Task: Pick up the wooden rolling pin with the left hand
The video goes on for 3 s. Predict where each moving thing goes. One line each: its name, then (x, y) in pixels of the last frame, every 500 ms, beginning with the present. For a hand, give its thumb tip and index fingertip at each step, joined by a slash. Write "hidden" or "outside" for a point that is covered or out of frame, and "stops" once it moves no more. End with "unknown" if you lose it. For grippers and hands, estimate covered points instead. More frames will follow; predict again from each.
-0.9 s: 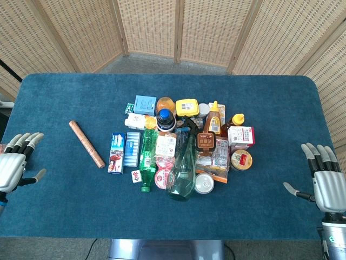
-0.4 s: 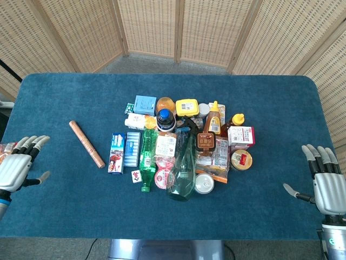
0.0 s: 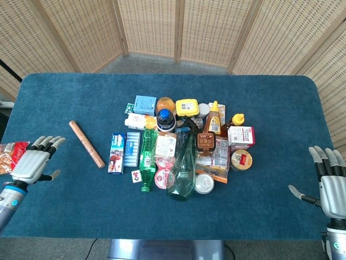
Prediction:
wooden rolling pin: (87, 144) (87, 144) (87, 144) (83, 153) (79, 153) (75, 142) (70, 126)
left robot hand: (59, 171)/(65, 139) (79, 164)/(86, 134) (86, 159)/(92, 139) (89, 157)/(89, 149) (86, 157)/(86, 149) (83, 145)/(82, 136) (77, 127)/(75, 118)
right robot hand: (289, 186)/(310, 148) (296, 186)/(319, 148) (301, 186)/(327, 149) (303, 187)/(329, 149) (304, 187)/(331, 150) (304, 188)/(331, 150) (301, 188)/(327, 152)

